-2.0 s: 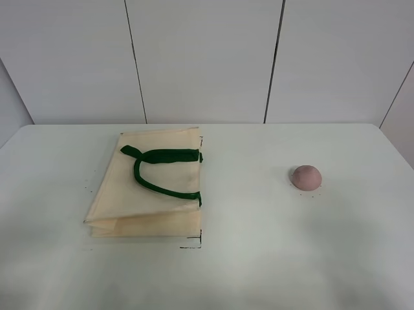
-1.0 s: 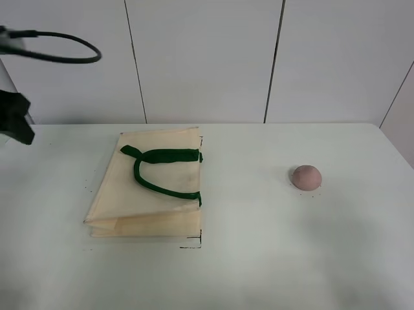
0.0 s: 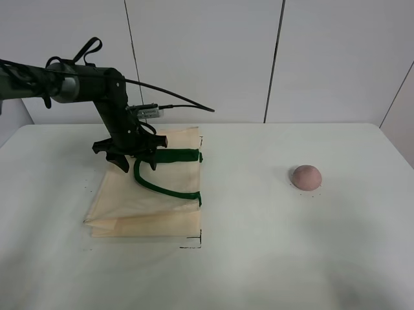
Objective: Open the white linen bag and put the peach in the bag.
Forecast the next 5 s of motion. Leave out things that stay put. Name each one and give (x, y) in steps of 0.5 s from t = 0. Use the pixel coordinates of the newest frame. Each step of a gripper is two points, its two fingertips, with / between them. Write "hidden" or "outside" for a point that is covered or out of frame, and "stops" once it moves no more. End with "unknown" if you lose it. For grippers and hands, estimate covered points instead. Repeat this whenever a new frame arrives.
white linen bag with green handles: (150, 185) (150, 185) (150, 185) (148, 183) (145, 173) (157, 161) (158, 160) (158, 160) (158, 160) (158, 160) (157, 157)
pink peach: (307, 178) (307, 178) (307, 178) (307, 178) (307, 178) (307, 178) (307, 178) (307, 178) (307, 177) (300, 169) (254, 104)
left gripper: (126, 172)/(154, 170) (130, 179)/(152, 178) (137, 175)/(143, 174) (133, 135)/(138, 135) (131, 66)/(137, 66) (124, 43)/(130, 43) (124, 42)/(129, 43) (124, 42)/(129, 43) (124, 42)/(129, 43) (124, 41)/(129, 42) (121, 36)/(126, 37)
right gripper: outside outside outside outside outside outside (307, 163)/(348, 161) (297, 176)/(334, 171) (289, 183)/(323, 179) (293, 168)/(300, 171) (248, 103)/(253, 108)

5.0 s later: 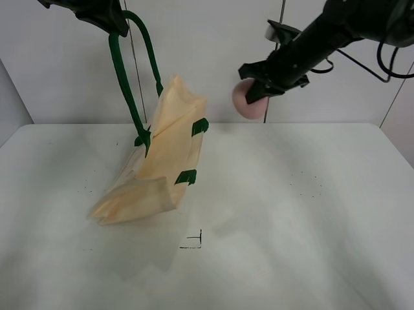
white linen bag with green handles: (157, 157) (157, 157) (156, 158) (160, 161) (161, 160) (161, 160) (161, 160) (161, 160) (161, 160) (161, 160) (162, 168)
pink peach: (250, 99) (182, 128) (168, 144) (157, 167) (152, 169) (152, 169) (152, 169) (152, 169) (152, 169) (152, 169) hidden
left gripper: (120, 36)/(125, 36) (120, 36)/(125, 36) (120, 36)/(125, 36) (120, 36)/(125, 36) (120, 36)/(125, 36) (120, 36)/(125, 36) (120, 36)/(125, 36) (120, 36)/(125, 36) (120, 36)/(125, 36) (120, 36)/(125, 36) (130, 73)/(136, 73)
right gripper: (245, 98)/(250, 103) (176, 125)/(182, 131) (163, 138)/(175, 140) (178, 146)/(214, 140) (251, 133)/(289, 128) (309, 125)/(350, 126) (319, 135)/(367, 133) (344, 178)/(400, 174) outside outside outside

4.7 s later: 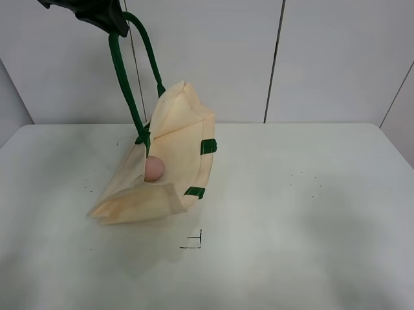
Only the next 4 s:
white linen bag with green handles: (161, 160) (163, 173) (164, 182) stops
left gripper: (120, 36)/(125, 36) (136, 93)/(141, 94) (141, 135)/(159, 134) (120, 143)/(151, 146) (80, 147)/(113, 147) (35, 160)/(75, 159) (3, 175)/(50, 174) outside outside

